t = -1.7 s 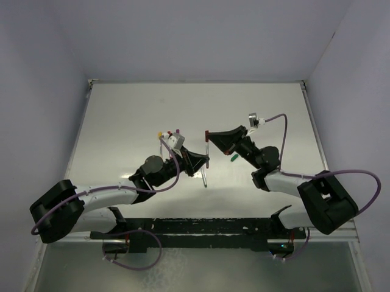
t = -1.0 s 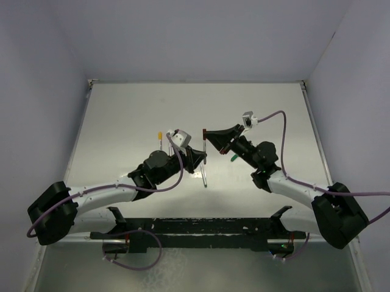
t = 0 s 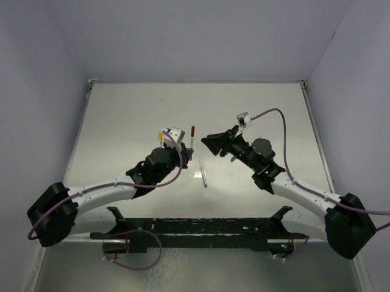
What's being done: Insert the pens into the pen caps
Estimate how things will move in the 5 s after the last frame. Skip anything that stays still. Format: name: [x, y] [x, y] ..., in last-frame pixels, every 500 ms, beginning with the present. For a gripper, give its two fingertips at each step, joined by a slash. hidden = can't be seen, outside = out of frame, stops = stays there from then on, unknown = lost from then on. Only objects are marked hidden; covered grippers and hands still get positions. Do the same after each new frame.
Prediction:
robot's left gripper: [191, 149]/[192, 149] [187, 141]/[188, 142] [190, 143]/[191, 143] [189, 145]/[190, 145] [186, 144]/[190, 144] [196, 146]/[202, 146] [196, 160]/[208, 161] [195, 170]/[207, 172] [195, 172]/[203, 174] [199, 175]/[199, 175] [199, 175]/[199, 175]
robot's right gripper: [202, 138]/[207, 136] [219, 141]/[225, 141] [222, 145]/[228, 145] [221, 146]/[228, 146] [221, 145]/[228, 145] [233, 140]/[248, 144] [244, 142]/[256, 148] [242, 144]/[254, 149] [243, 142]/[253, 147] [244, 141]/[254, 147] [244, 149]/[253, 154]

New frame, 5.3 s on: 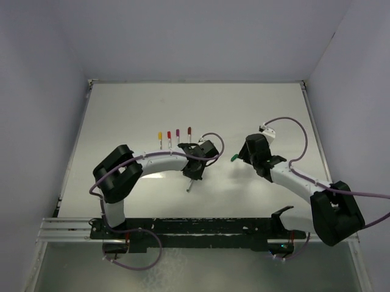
white pen with green tip: [193, 179] [187, 179] [186, 179] [185, 179] [186, 177] [191, 172] [203, 168] [213, 161] [214, 157] stops
green pen cap: [234, 158] [234, 158] [234, 158] [234, 158] [234, 158] hidden [226, 137] [221, 130] [219, 132] [217, 133] [217, 134]
robot's left gripper: [194, 178]/[194, 178] [189, 179]/[189, 179] [187, 179]/[187, 179] [186, 178]/[186, 178] [186, 177]/[186, 177] [192, 171]/[192, 171] [205, 169]/[205, 169] [214, 160]/[214, 160] [214, 156]/[214, 156] stops
robot's right gripper: [241, 152]/[249, 155] [235, 151]/[243, 154] [232, 156]/[241, 159] [231, 154]/[238, 156] [233, 154]/[233, 154] [233, 142]/[233, 142] [227, 134]/[227, 134] [222, 126]/[222, 126] [220, 127]/[220, 127] [219, 130]/[219, 130] [218, 130]/[218, 130]

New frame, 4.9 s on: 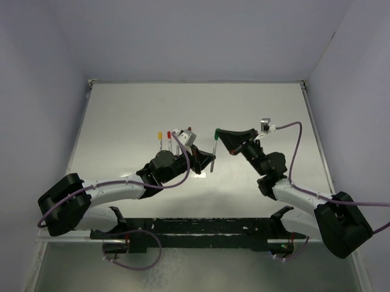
white pen with green tip: [214, 156] [214, 155] [212, 155] [207, 154] [205, 151] [206, 147] [204, 146] [202, 145] stops
green pen cap: [217, 134] [216, 134] [214, 137] [209, 139] [207, 136] [207, 131] [205, 131] hidden hidden hidden [201, 132]
robot's left gripper: [215, 155]/[215, 155] [215, 156]/[215, 156] [213, 153]/[213, 153] [208, 152]/[208, 152] [205, 150]/[205, 150] [204, 142]/[204, 142] [208, 139]/[208, 139] [198, 142]/[200, 142] [194, 141]/[201, 141] [191, 126]/[206, 126] [161, 139]/[179, 138]
robot's right gripper: [218, 130]/[218, 130] [217, 131]/[217, 131] [213, 134]/[213, 134] [209, 138]/[209, 138] [207, 138]/[207, 138] [215, 132]/[222, 130] [235, 135]/[245, 135] [248, 144]/[260, 147] [250, 147]/[262, 151] [256, 149]/[269, 153] [262, 147]/[275, 152]

